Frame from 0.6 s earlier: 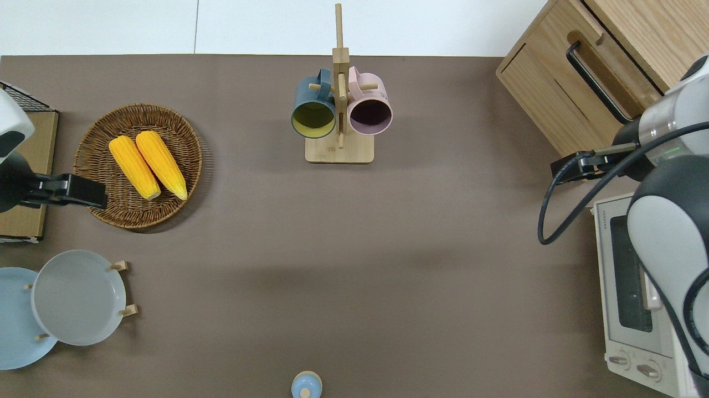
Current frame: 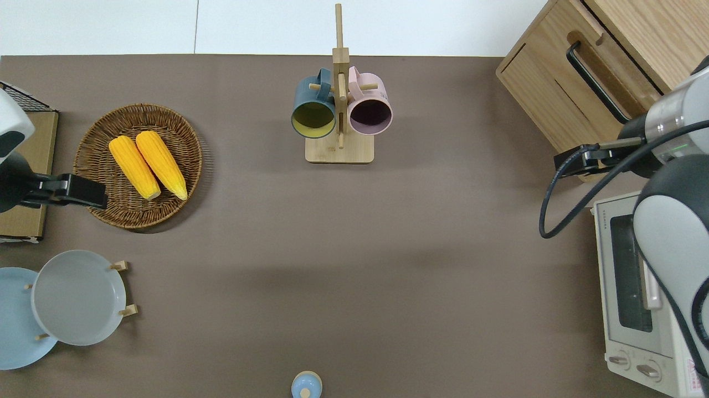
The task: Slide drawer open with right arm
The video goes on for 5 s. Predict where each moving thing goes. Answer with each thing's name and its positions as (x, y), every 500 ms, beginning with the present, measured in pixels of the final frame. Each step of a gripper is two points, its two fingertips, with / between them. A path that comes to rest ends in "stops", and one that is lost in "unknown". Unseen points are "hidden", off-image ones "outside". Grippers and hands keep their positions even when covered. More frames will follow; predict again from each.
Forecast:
wooden drawer with black handle: (662, 49) (662, 49) (662, 49) (662, 49) (662, 49) (662, 49) (662, 49) (662, 49) (662, 49) (656, 53) (638, 65)
robot's right gripper: (617, 167)/(560, 172) (632, 162)/(573, 166) (658, 146)/(590, 158) (639, 119)/(569, 143) (610, 112)/(551, 138) (595, 88)/(554, 117) (606, 68)/(571, 95) (610, 64)/(581, 87) (607, 72)/(599, 78) (599, 75)/(593, 80) (577, 90)/(572, 94)

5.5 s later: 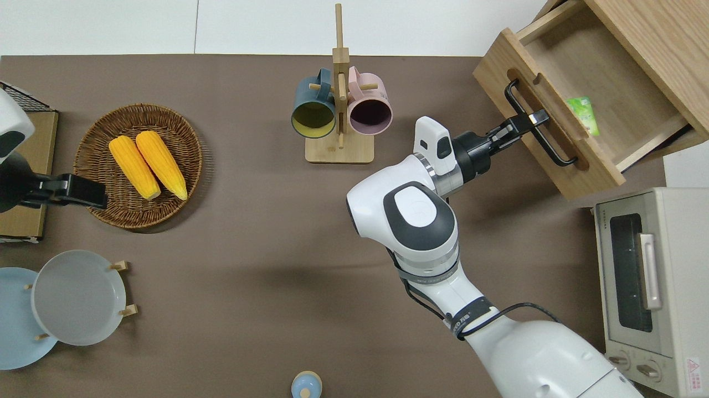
wooden drawer with black handle: (606, 85) (572, 107) (563, 112) (557, 117) stops
robot's right gripper: (541, 115)/(536, 118) (504, 138)/(500, 141) (494, 145)/(490, 148) (487, 148)/(483, 151) (476, 147)/(463, 158) (471, 147)/(452, 163) (454, 153)/(433, 168) (451, 161)/(417, 175) (478, 169)/(424, 179) (553, 171)/(486, 179) (607, 166)/(542, 173)

